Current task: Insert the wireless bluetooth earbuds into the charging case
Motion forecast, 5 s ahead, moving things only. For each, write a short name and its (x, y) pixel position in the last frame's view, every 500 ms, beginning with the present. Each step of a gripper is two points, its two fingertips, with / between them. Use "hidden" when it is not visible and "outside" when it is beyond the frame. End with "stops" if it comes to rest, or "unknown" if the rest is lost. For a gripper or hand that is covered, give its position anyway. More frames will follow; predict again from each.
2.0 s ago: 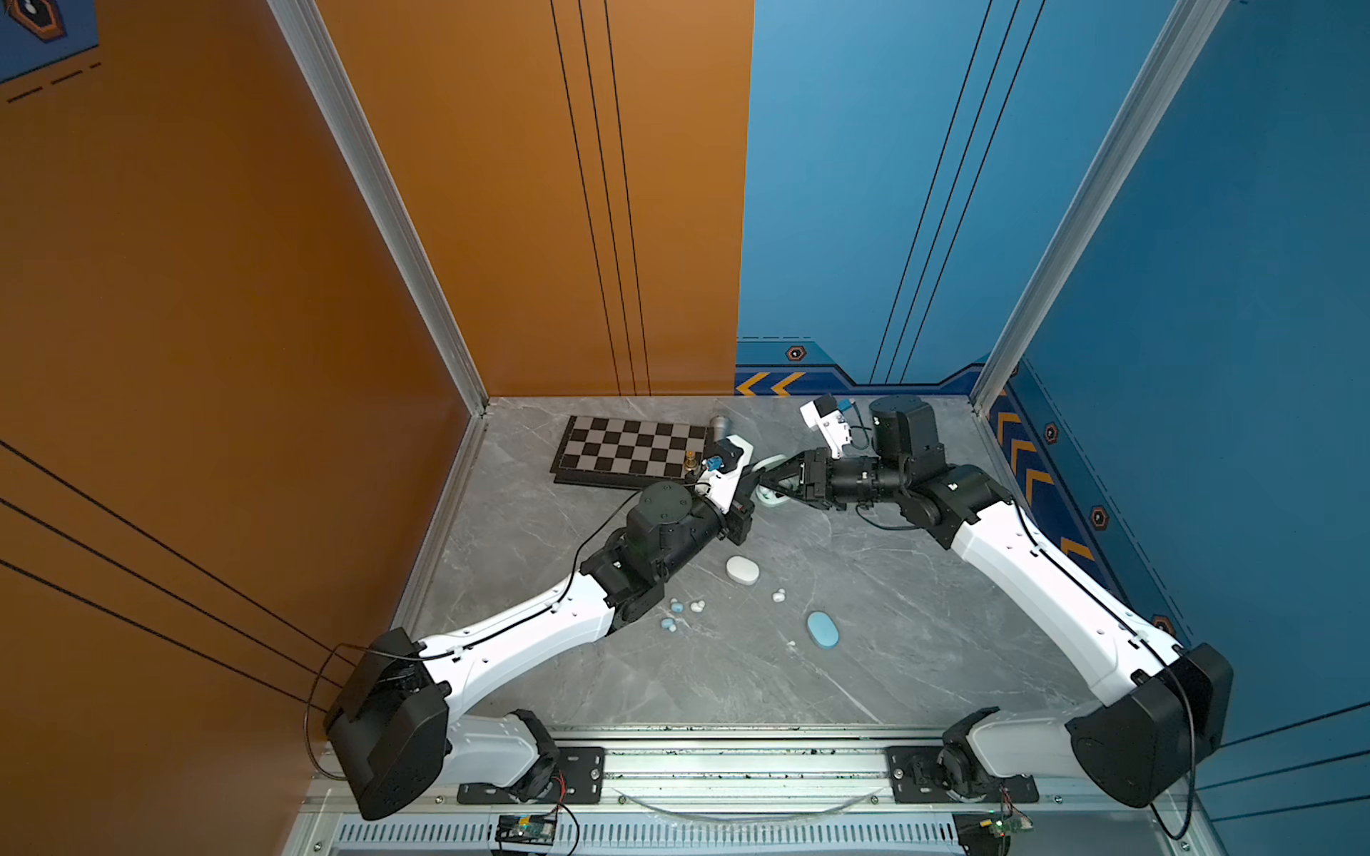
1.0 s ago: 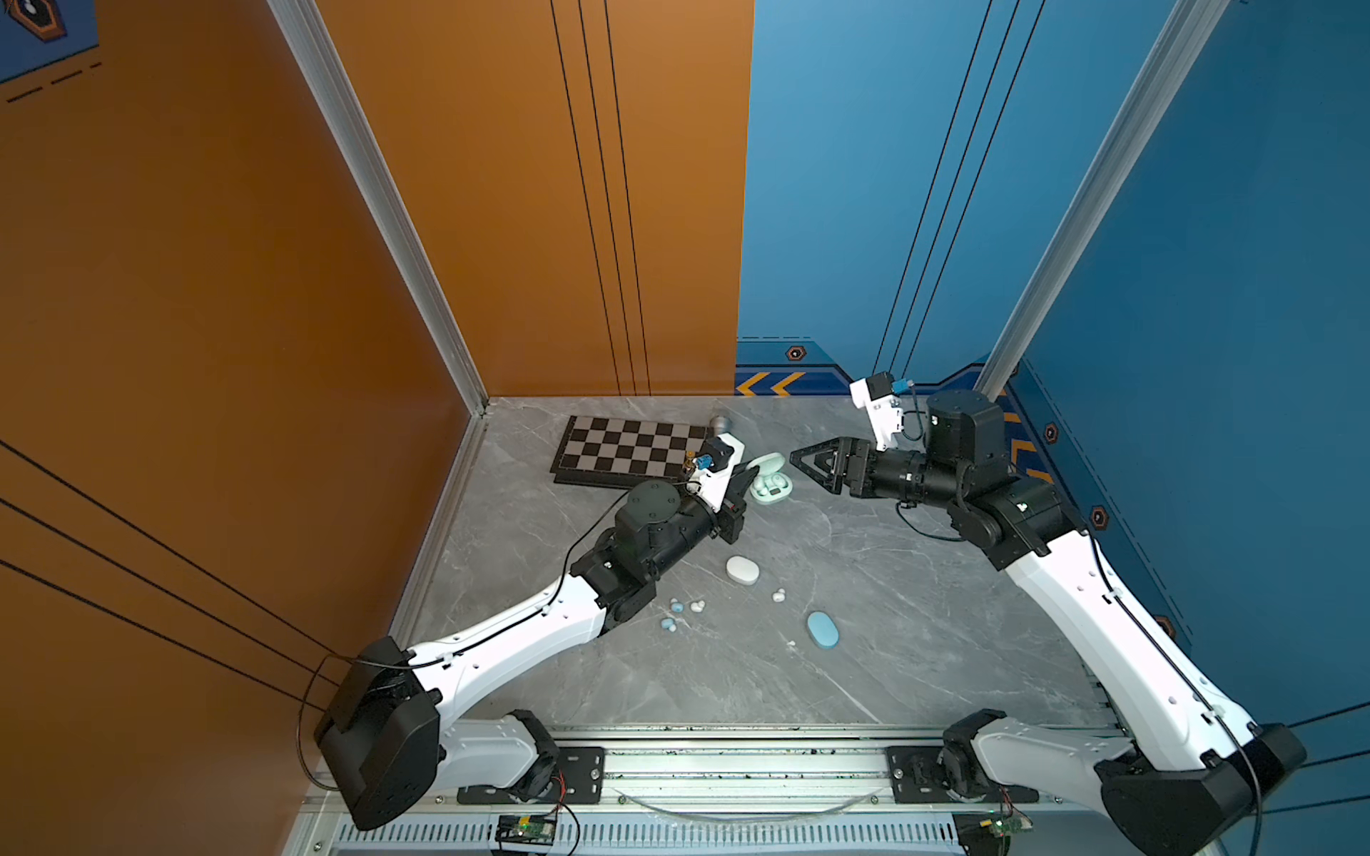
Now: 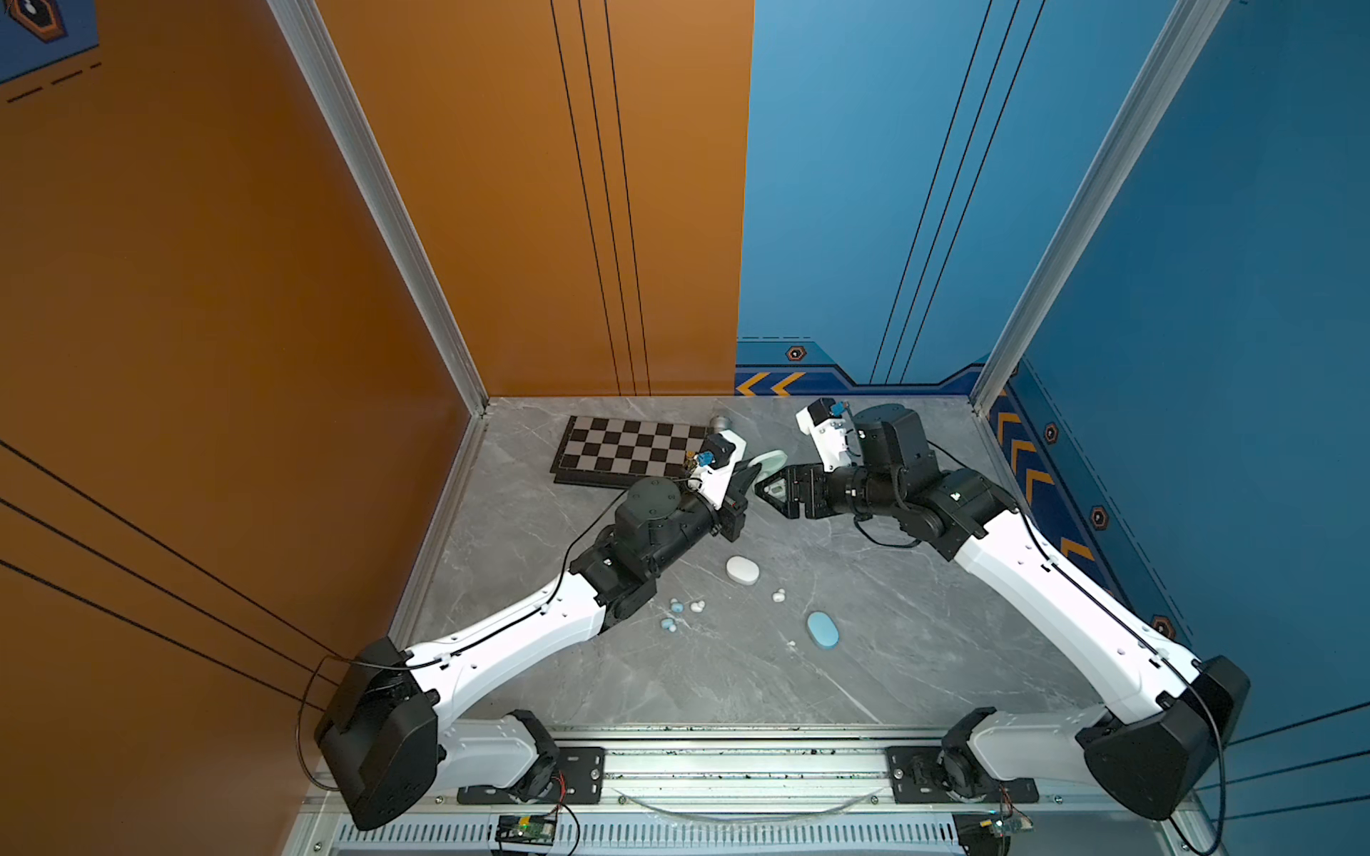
mint green charging case: (771, 475) (771, 475) (784, 481) (822, 527) (836, 553) (835, 559) (835, 559) (835, 559) (832, 553) stops
robot's left gripper: (754, 462)/(758, 465) (754, 462)/(758, 465) (769, 466)/(773, 469) (824, 512)/(827, 516) (828, 543)/(831, 547) (830, 541)/(836, 548) (803, 535)/(827, 559) (751, 521)/(795, 557) (735, 548)/(781, 582) (734, 548)/(782, 583) (724, 543)/(774, 576)
robot's right gripper: (758, 489)/(791, 485) (760, 487)/(792, 484) (829, 455)/(857, 466) (885, 494)/(911, 524) (881, 508)/(906, 538) (877, 510)/(901, 539) (865, 510)/(897, 540) (837, 525)/(876, 546) (834, 550)/(874, 566) (843, 548)/(883, 564) (825, 544)/(862, 556)

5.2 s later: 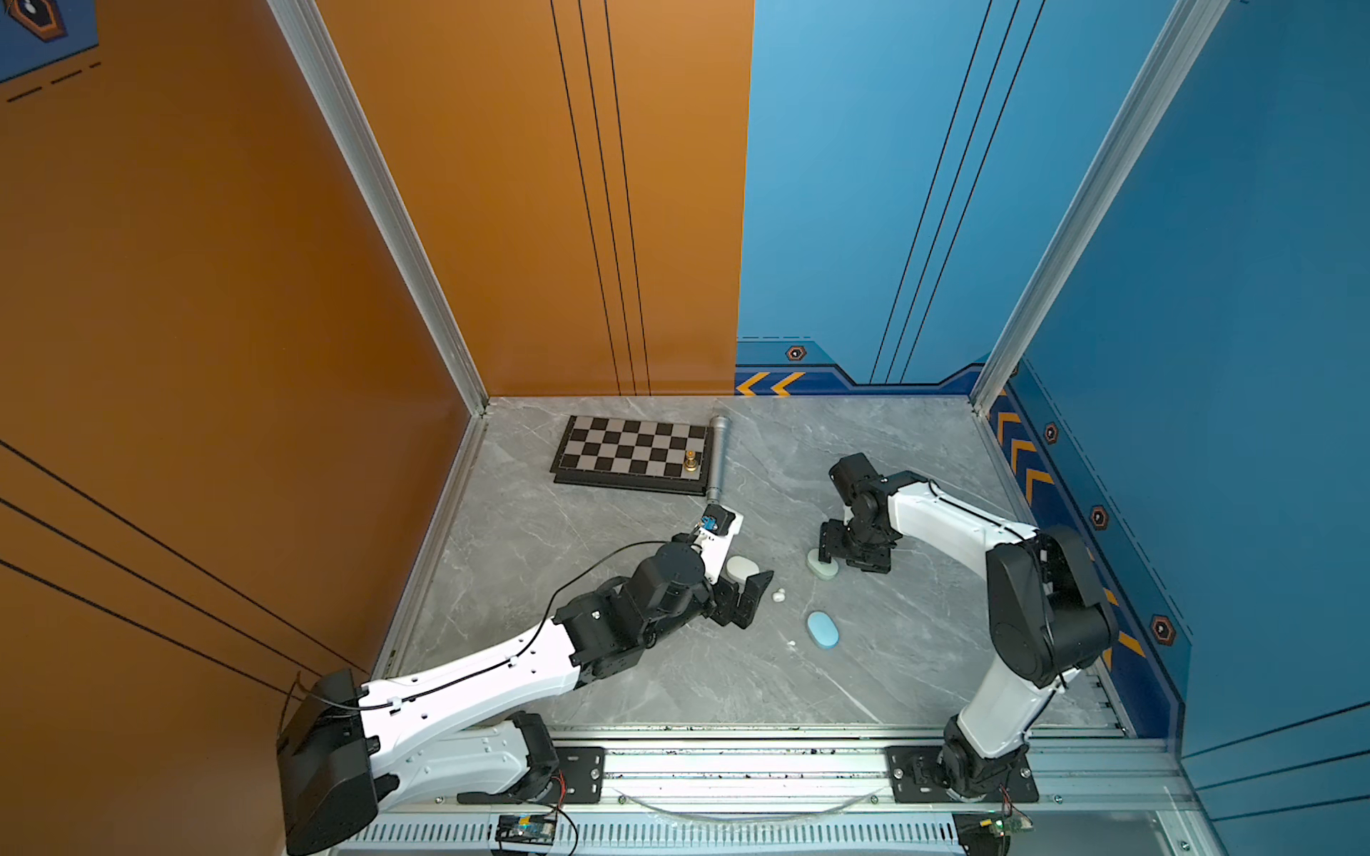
white charging case: (743, 569) (743, 569) (743, 569) hidden hidden (764, 494) (759, 489) (753, 485) (749, 484) stops
robot's left gripper: (720, 543)/(771, 575) (709, 541)/(762, 570) (677, 543)/(727, 574) (666, 554)/(713, 587) (664, 555)/(711, 587) (662, 547)/(709, 579) (694, 517)/(742, 539) (716, 483)/(762, 502) (724, 474)/(761, 486) (729, 471)/(763, 481) (745, 472)/(758, 476)
robot's right gripper: (823, 560)/(861, 568) (809, 558)/(847, 558) (748, 581)/(768, 554) (731, 586)/(747, 558) (731, 580)/(742, 562) (742, 523)/(760, 517) (757, 472)/(771, 486) (748, 465)/(759, 483) (745, 471)/(755, 490) (746, 465)/(755, 484) (746, 460)/(754, 479)

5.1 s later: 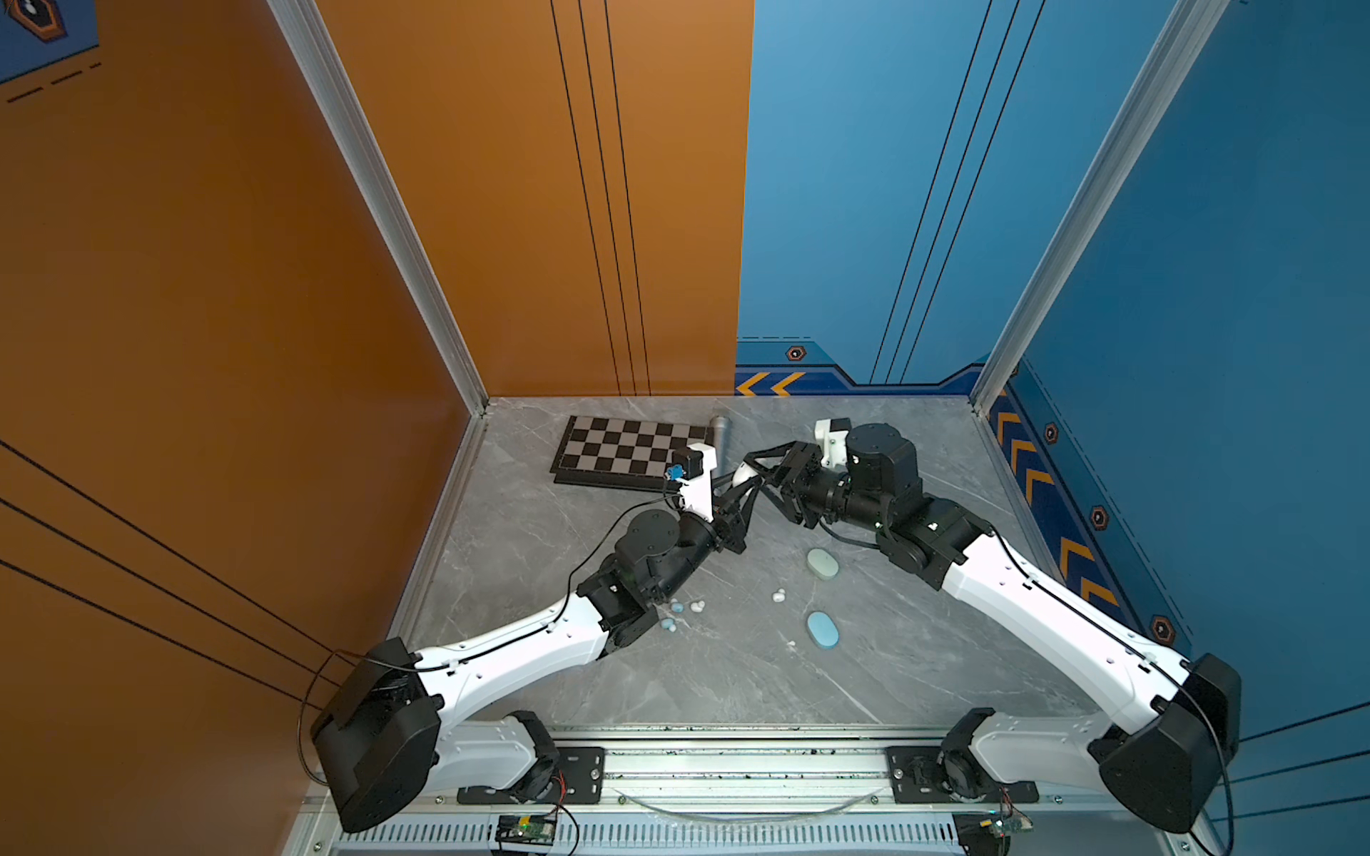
white charging case: (745, 475) (714, 493) (721, 534) (731, 554) (730, 559) (732, 556) (730, 556) (730, 553) (743, 541) stops
robot's left gripper: (743, 472)/(757, 477) (682, 482)/(695, 484) (721, 546)/(726, 542) (726, 559)/(730, 553) (726, 560)/(730, 554) (727, 561)/(730, 555) (727, 561)/(730, 555) (725, 560)/(731, 551) (696, 537)/(710, 563) (710, 546)/(727, 588) (729, 546)/(742, 581)
robot's right gripper: (748, 457)/(758, 479) (784, 483)/(800, 482) (783, 574)/(792, 533) (755, 581)/(759, 537) (733, 587)/(734, 547) (735, 574)/(739, 533) (732, 571)/(734, 544) (729, 569)/(732, 542) (748, 552)/(752, 527) (752, 567)/(752, 544) (750, 570)/(750, 547)

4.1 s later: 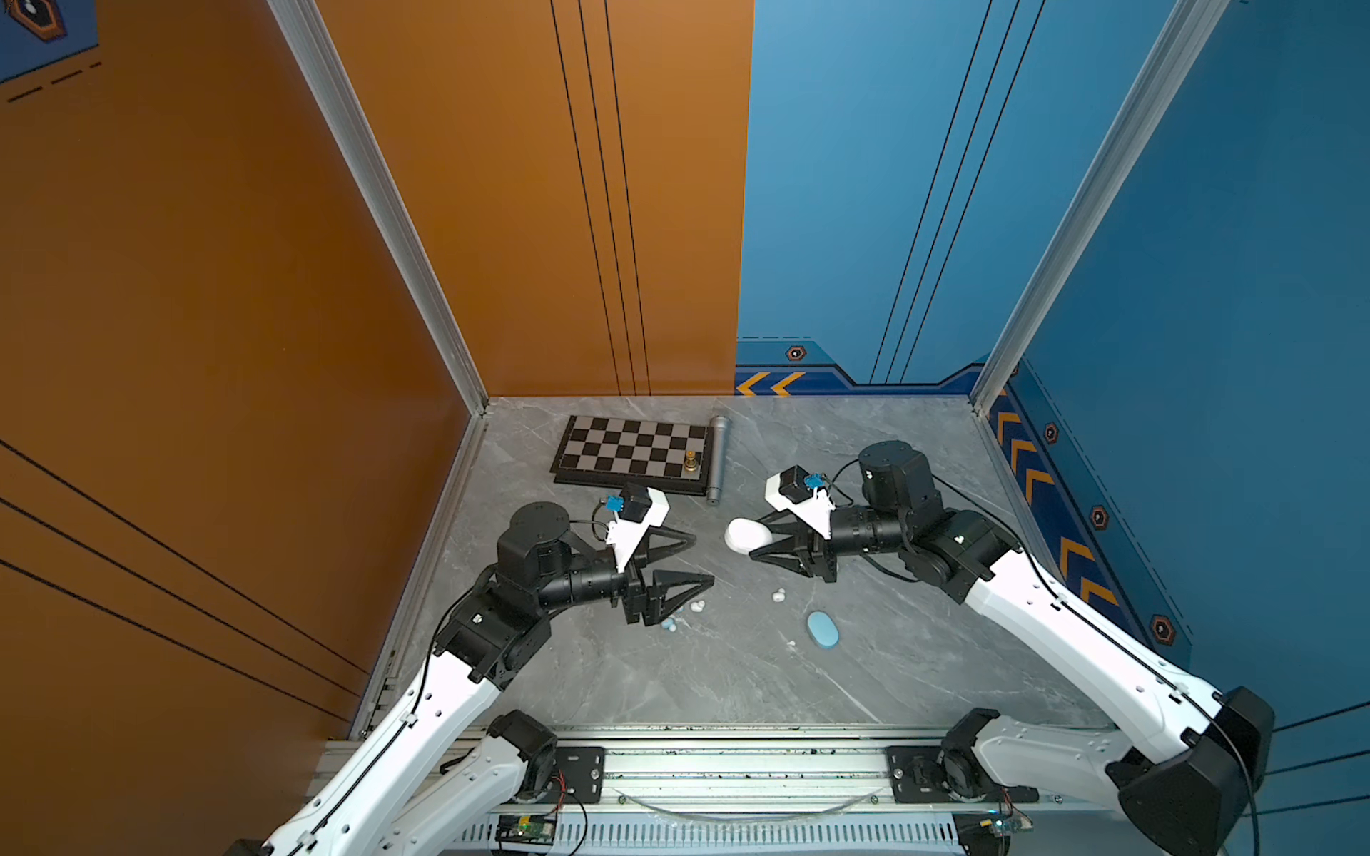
white charging case: (747, 537) (745, 544) (743, 552) (745, 554) (753, 549) (818, 655) (961, 656) (1008, 657) stops
robot's left gripper: (696, 541)/(713, 579) (717, 543)/(733, 586) (732, 547)/(743, 580) (735, 551)/(744, 576) (738, 552)/(746, 575) (741, 559)/(741, 561) (672, 504)/(715, 549) (686, 515)/(725, 556) (742, 550)/(769, 605) (742, 553)/(768, 610) (730, 560)/(757, 615)
robot's right gripper: (751, 553)/(754, 529) (751, 569)/(752, 546) (749, 571)/(749, 548) (749, 573)/(749, 550) (749, 578)/(751, 543) (751, 560)/(754, 529) (797, 527)/(817, 516) (915, 556)/(944, 578) (970, 596)/(1019, 636) (984, 632)/(1035, 680) (970, 627)/(1011, 668)

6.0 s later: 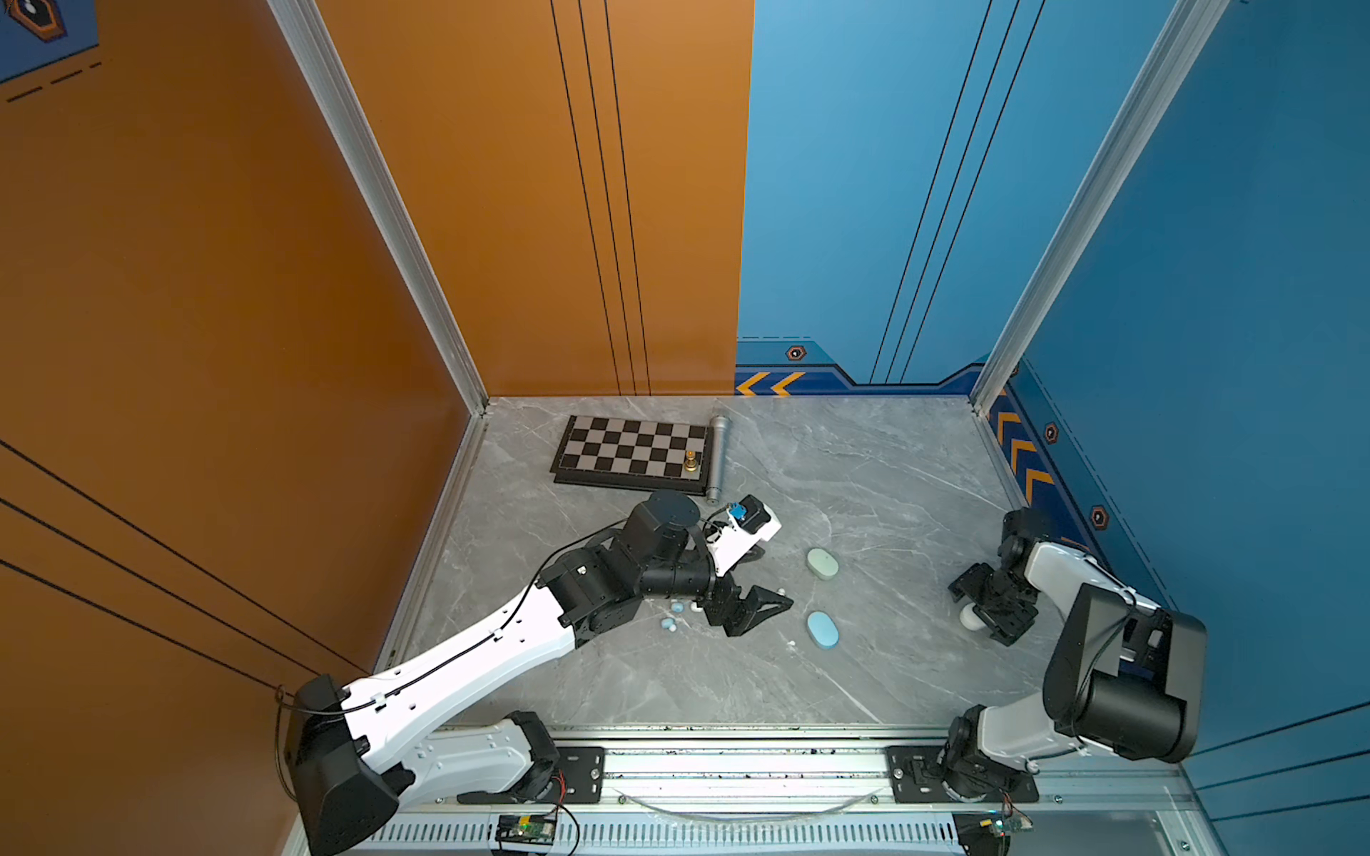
white charging case: (974, 616) (955, 609) (852, 582) (791, 603) (751, 610) (749, 609) stops
robot's left gripper: (764, 556)/(789, 605) (764, 551)/(790, 597) (689, 535)/(726, 582) (654, 532)/(696, 578) (658, 534)/(700, 580) (659, 539)/(702, 594) (661, 559)/(698, 617) stops
robot's right gripper: (958, 601)/(991, 635) (962, 605)/(978, 625) (847, 570)/(863, 589) (769, 592)/(781, 613) (752, 600)/(761, 622) (749, 559)/(769, 590) (750, 585)/(764, 556) (752, 632)/(745, 596) (744, 618)/(738, 584) stops

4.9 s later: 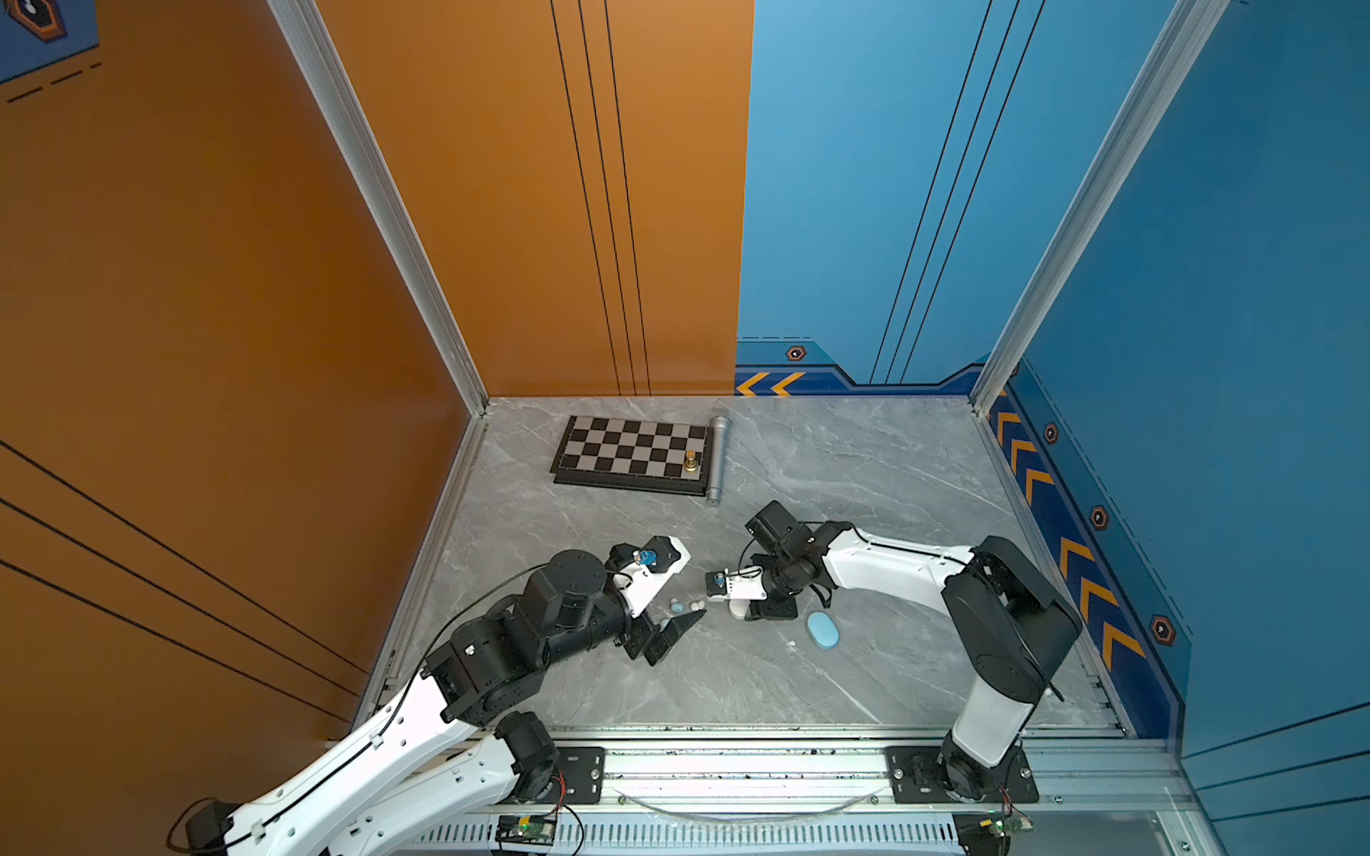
robot's left gripper: (665, 559)/(702, 611) (690, 569)/(716, 618) (724, 574)/(740, 626) (737, 574)/(750, 617) (744, 590)/(751, 616) (732, 571)/(747, 624) (674, 558)/(707, 626) stops
robot's right gripper: (748, 617)/(745, 594) (745, 587)/(746, 564) (758, 595)/(755, 572) (755, 602)/(751, 578) (755, 611)/(750, 585) (760, 611)/(758, 584) (764, 625)/(765, 601) (759, 633)/(759, 610) (763, 639)/(762, 611) (770, 637)/(770, 608) (767, 627)/(767, 606)

